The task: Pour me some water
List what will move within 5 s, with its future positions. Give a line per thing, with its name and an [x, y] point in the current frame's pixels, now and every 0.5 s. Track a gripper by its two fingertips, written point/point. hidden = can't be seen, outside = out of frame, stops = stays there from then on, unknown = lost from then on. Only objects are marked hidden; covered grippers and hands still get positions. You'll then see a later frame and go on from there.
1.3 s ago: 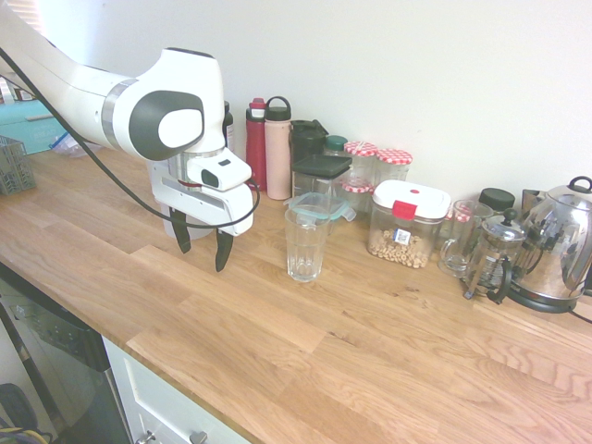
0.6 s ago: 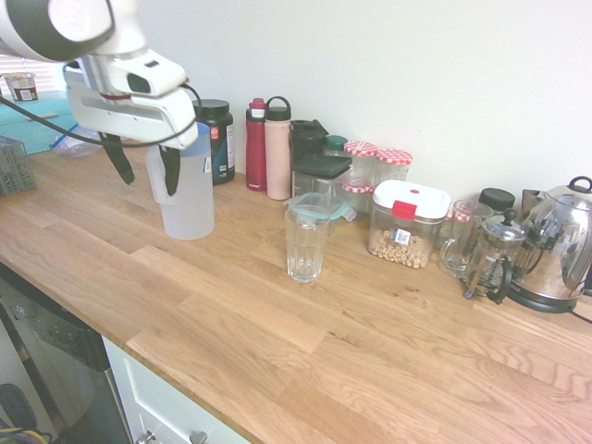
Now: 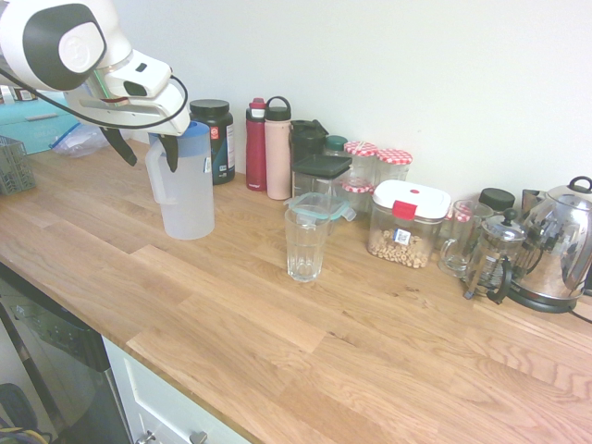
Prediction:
translucent pitcher with blue lid: [182, 180] [182, 180] [183, 180] [181, 178] [180, 157] [186, 142] [225, 155] [279, 215] [306, 219] [354, 209] [380, 222]
clear drinking glass: [306, 243] [306, 243] [306, 243] [306, 243] [306, 243] [306, 243] [306, 243] [318, 238] stops
gripper: [177, 165]/[140, 160] [183, 167]/[147, 163] [176, 165]/[154, 163] [168, 166]/[160, 165] [162, 150]/[159, 149] [189, 117]/[184, 117] [255, 133]/[250, 133] [305, 194]/[301, 194] [329, 194]/[325, 195] [390, 163]/[386, 164] [412, 168]/[408, 169]

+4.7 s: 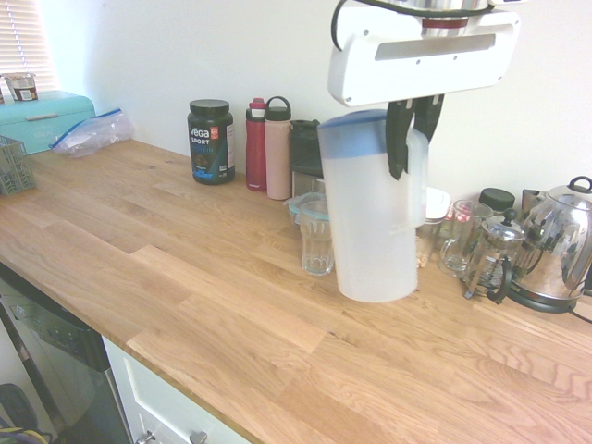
translucent pitcher with blue lid: [372, 204] [383, 229] [385, 242] [380, 236] [375, 230] [361, 207] [347, 184] [280, 139] [181, 122] [139, 146] [149, 158]
gripper: [410, 169]/[406, 170] [398, 174]/[394, 175] [390, 183]/[386, 185] [390, 181]/[387, 183] [375, 172]/[372, 174] [375, 180]/[373, 182] [358, 142]/[355, 144] [274, 79]/[270, 81] [167, 92]/[163, 93] [134, 134]/[131, 134] [151, 151]/[149, 151]

